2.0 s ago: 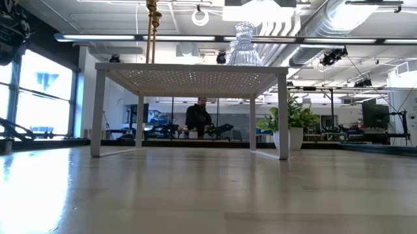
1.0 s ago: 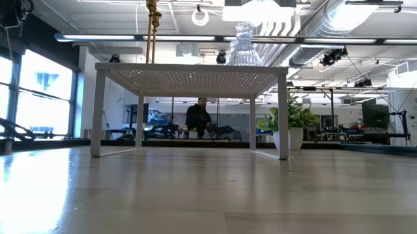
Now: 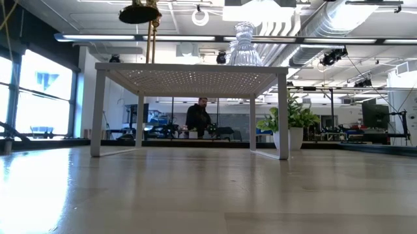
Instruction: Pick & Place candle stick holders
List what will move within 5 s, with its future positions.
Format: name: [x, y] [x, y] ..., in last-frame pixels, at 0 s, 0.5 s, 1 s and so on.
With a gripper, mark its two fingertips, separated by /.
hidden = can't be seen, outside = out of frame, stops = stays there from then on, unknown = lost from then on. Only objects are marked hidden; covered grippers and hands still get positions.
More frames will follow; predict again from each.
tall brass candlestick holder: [139, 5] [137, 20] [139, 29] stops
robot's left gripper: outside outside outside [150, 3]/[150, 2] [149, 5]/[149, 5] [146, 10]/[145, 8] [147, 17]/[147, 16] [146, 17]/[145, 15] [144, 18]/[143, 16] [143, 21]/[141, 16] [143, 21]/[140, 16]

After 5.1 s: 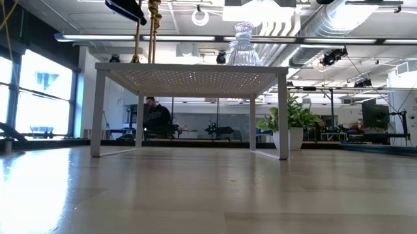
robot's left gripper: [143, 22]/[140, 16] [139, 19]/[135, 13] [111, 22]/[107, 19] [80, 3]/outside outside outside outside outside outside outside outside

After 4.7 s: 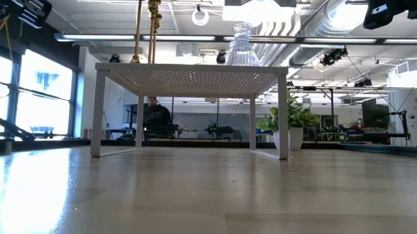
robot's left gripper: outside outside outside outside [32, 17]/[32, 17] [70, 34]/[70, 34] [80, 39]/[80, 39] [87, 43]/[87, 43] [82, 41]/[82, 41] [81, 40]/[81, 40] [89, 45]/[89, 45]
robot's right gripper: outside outside outside outside outside [351, 12]/[351, 12] [337, 21]/[337, 21] [329, 30]/[329, 30] [325, 40]/[325, 40] [321, 45]/[321, 45] [320, 52]/[320, 52]

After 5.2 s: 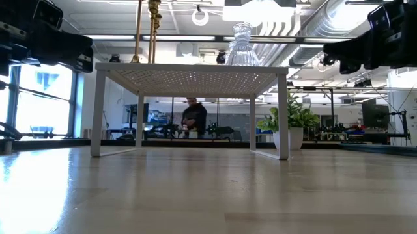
robot's left gripper: [89, 45]/[89, 45] [92, 46]/[92, 46] [102, 54]/[102, 54] [111, 68]/[111, 68] [111, 65]/[111, 65] [111, 65]/[111, 65] [102, 56]/[102, 56] [97, 53]/[97, 53] stops
robot's right gripper: [323, 47]/[323, 47] [325, 48]/[325, 48] [319, 61]/[319, 61] stops

